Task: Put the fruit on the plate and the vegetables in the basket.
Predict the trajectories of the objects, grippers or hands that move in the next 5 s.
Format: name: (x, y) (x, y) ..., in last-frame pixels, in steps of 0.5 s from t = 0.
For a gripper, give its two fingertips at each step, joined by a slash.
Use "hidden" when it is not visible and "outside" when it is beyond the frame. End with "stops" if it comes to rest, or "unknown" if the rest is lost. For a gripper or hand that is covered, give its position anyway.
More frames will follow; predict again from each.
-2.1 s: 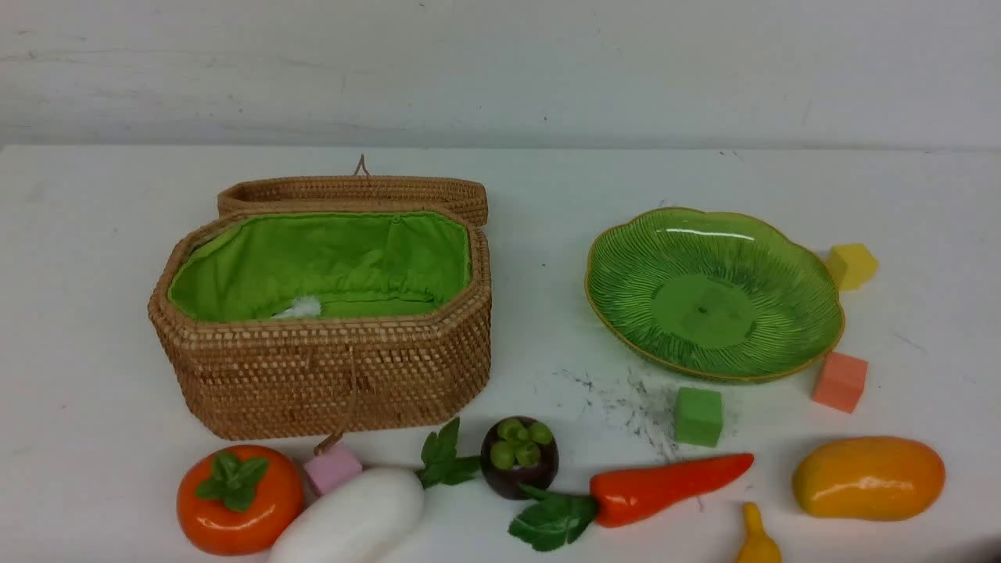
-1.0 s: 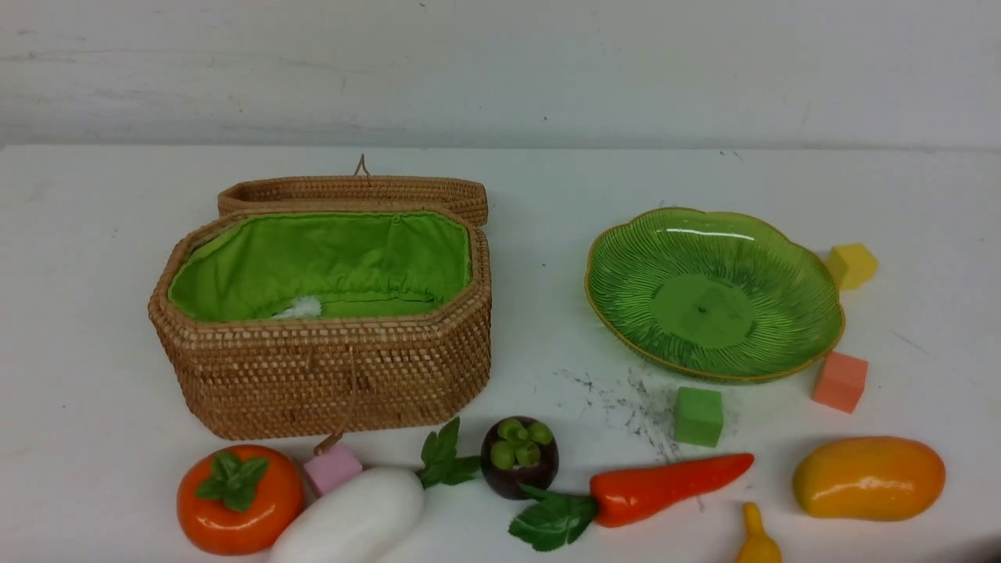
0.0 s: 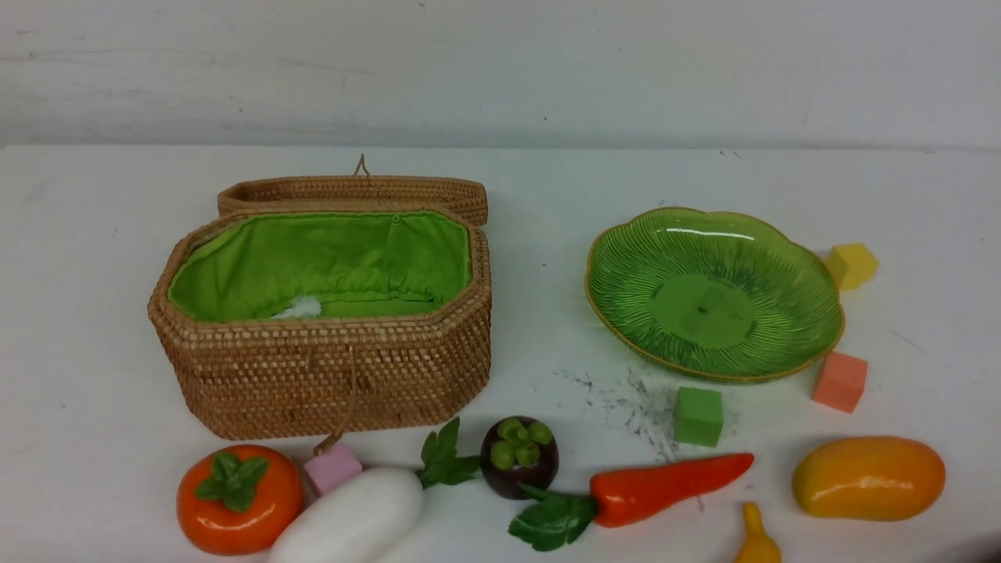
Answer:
purple eggplant: hidden hidden hidden hidden hidden hidden (913, 121) (694, 195) (476, 269) (344, 314) (344, 316)
robot's right gripper: outside outside outside (993, 551)/outside outside outside outside (320, 144)/(356, 117) (303, 235)/(333, 198) (380, 124)/(437, 82) (701, 335)/(742, 287)

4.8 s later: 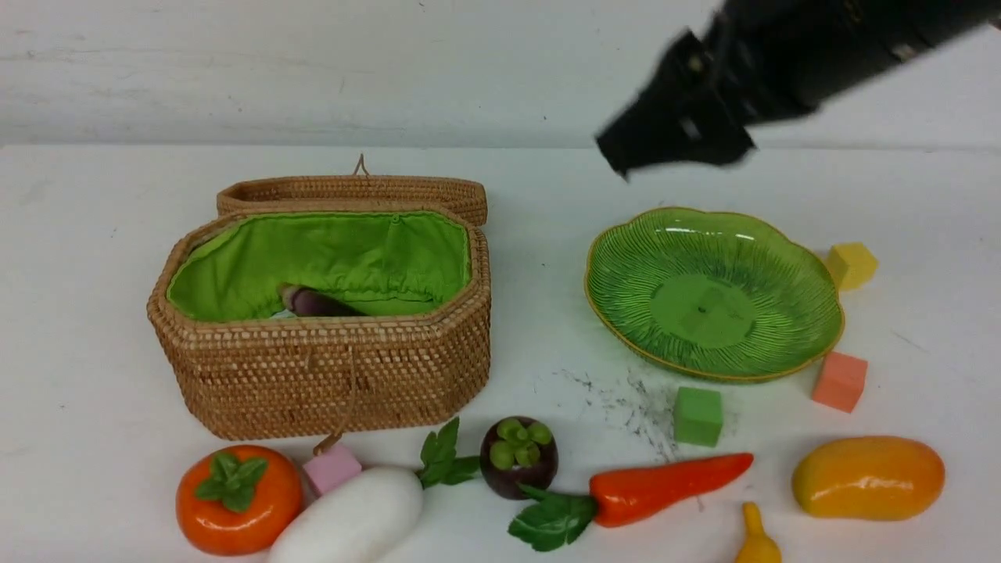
yellow banana: (759, 560) hidden hidden (660, 488) (660, 254) (648, 239) (646, 272) (660, 271) (673, 274) (682, 283) (688, 289)
robot's right gripper: (604, 145)/(644, 110) outside/(755, 523) outside outside (631, 202)/(666, 208) (628, 228)/(646, 254) (631, 226)/(654, 257) (666, 87)/(720, 108) (927, 145)/outside (912, 453)/(955, 402) (869, 501)/(869, 433)

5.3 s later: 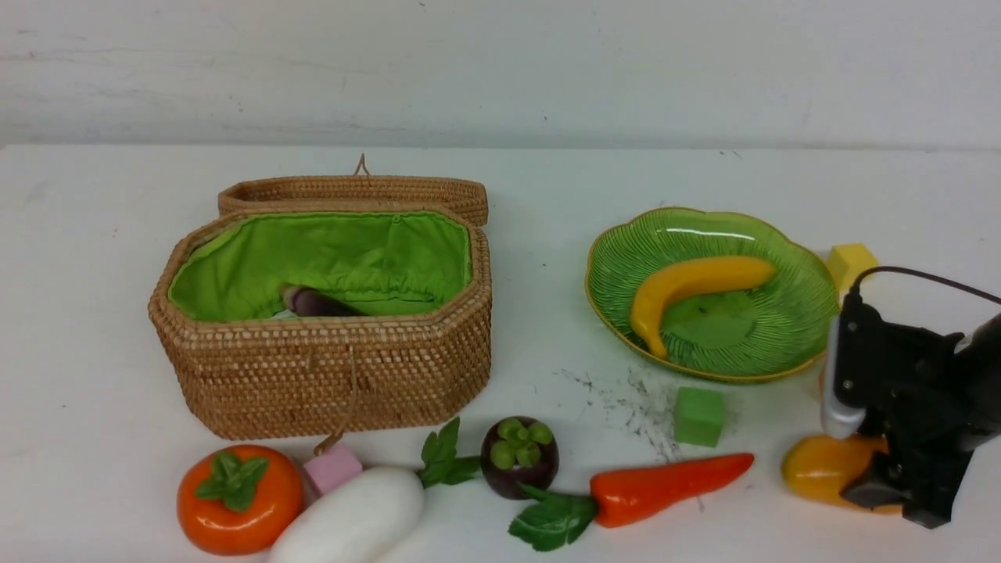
orange-yellow mango: (860, 474) (866, 485) (870, 500) (870, 477) (863, 394) (856, 311) (781, 250) (777, 288) (767, 298) (751, 301) (740, 303)
carrot with green leaves: (635, 497) (635, 497) (635, 497) (635, 497) (635, 497) (635, 497) (635, 497) (635, 497) (638, 500) (643, 504) (586, 386)
robot's right gripper: (855, 503)/(856, 440) (859, 503)/(860, 446) (872, 452)/(872, 451) (876, 473)/(900, 396) (860, 561)/(875, 495) (819, 357)/(850, 305) (729, 239)/(776, 217) (737, 300)/(790, 285) (771, 286)/(800, 237) (657, 513)/(632, 448) (664, 479)/(648, 438)

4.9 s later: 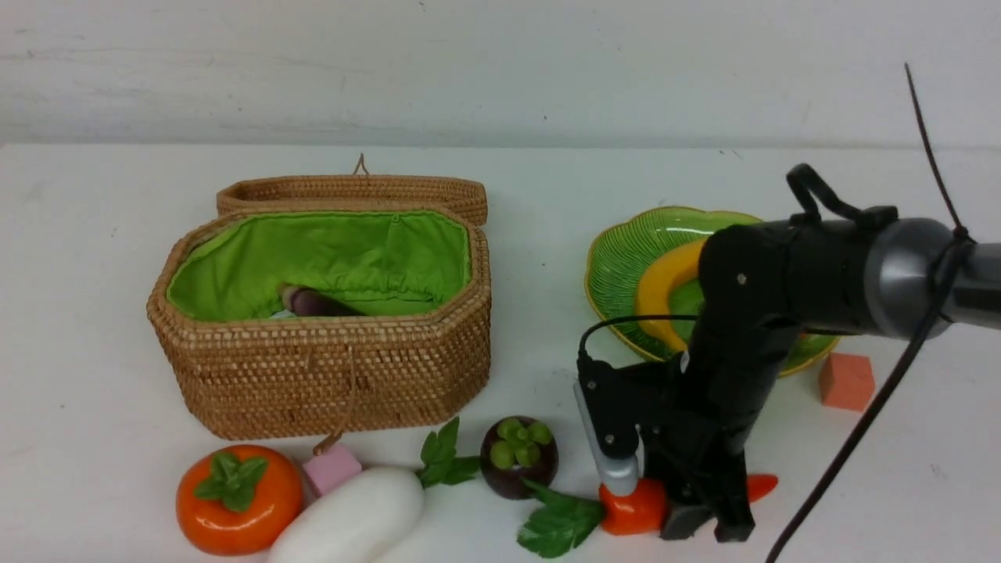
carrot with green leaves: (646, 507) (421, 53) (317, 178) (331, 279) (332, 292) (332, 299) stops
robot's right gripper: (669, 533)/(653, 492) (386, 56)/(410, 15) (314, 223)/(339, 188) (284, 236)/(333, 172) (672, 98)/(682, 82) outside outside outside outside outside outside

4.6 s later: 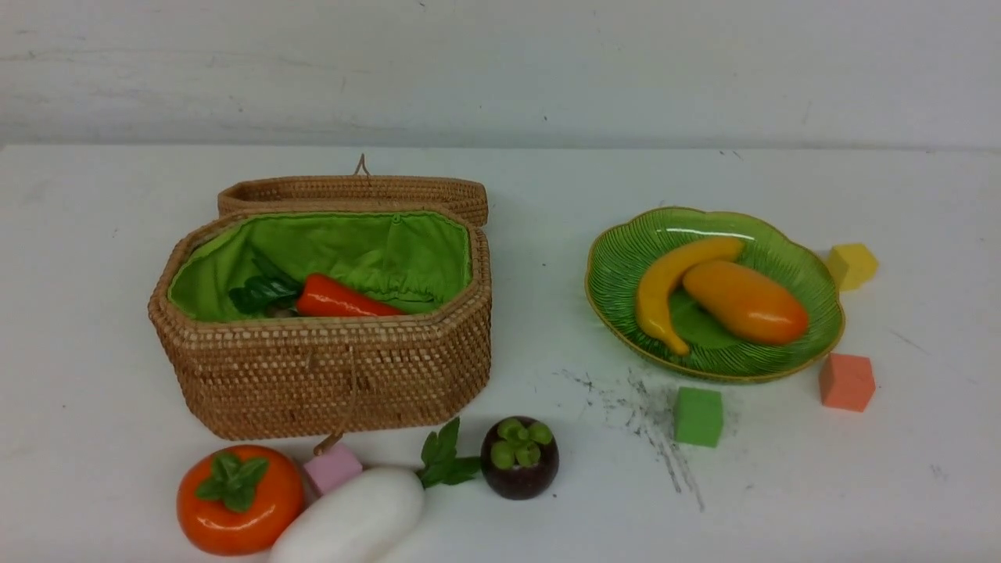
orange persimmon: (239, 499) (239, 499) (239, 499) (239, 499) (239, 499) (239, 499) (239, 499) (238, 498) (231, 505) (222, 518) (235, 502)
robot's left gripper: outside outside outside/(34, 532) outside outside (141, 493)/(186, 470) (137, 529)/(229, 486) (190, 497)/(249, 465) (164, 517)/(177, 511) (109, 485)/(122, 480) (159, 515)/(252, 488)

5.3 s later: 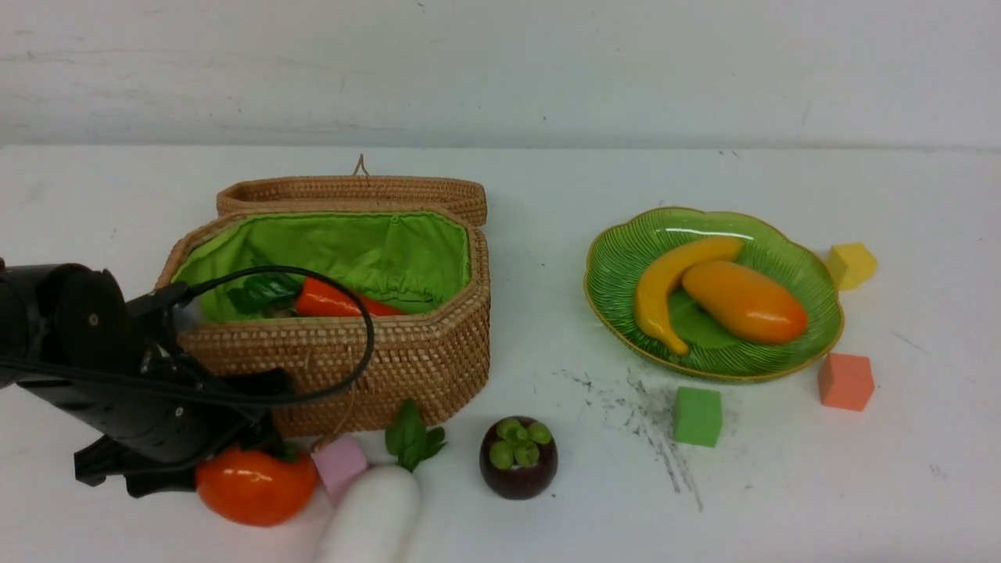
orange-yellow mango: (745, 302) (745, 302) (745, 302) (747, 300) (750, 298) (754, 294) (762, 280) stops
orange persimmon: (255, 479) (175, 527) (385, 152) (509, 216) (634, 281) (732, 331) (723, 322) stops
dark purple mangosteen: (518, 457) (518, 457) (518, 457) (518, 457) (518, 457) (518, 457) (518, 457) (518, 457) (518, 457) (526, 463) (596, 391)
robot's left gripper: (207, 493)/(273, 468) (132, 526)/(213, 511) (364, 139)/(424, 124) (627, 224)/(678, 218) (636, 276)/(690, 272) (627, 261)/(697, 256) (418, 20)/(495, 22) (403, 354)/(469, 373) (489, 398)/(564, 433) (498, 444)/(569, 471) (533, 450)/(597, 477)

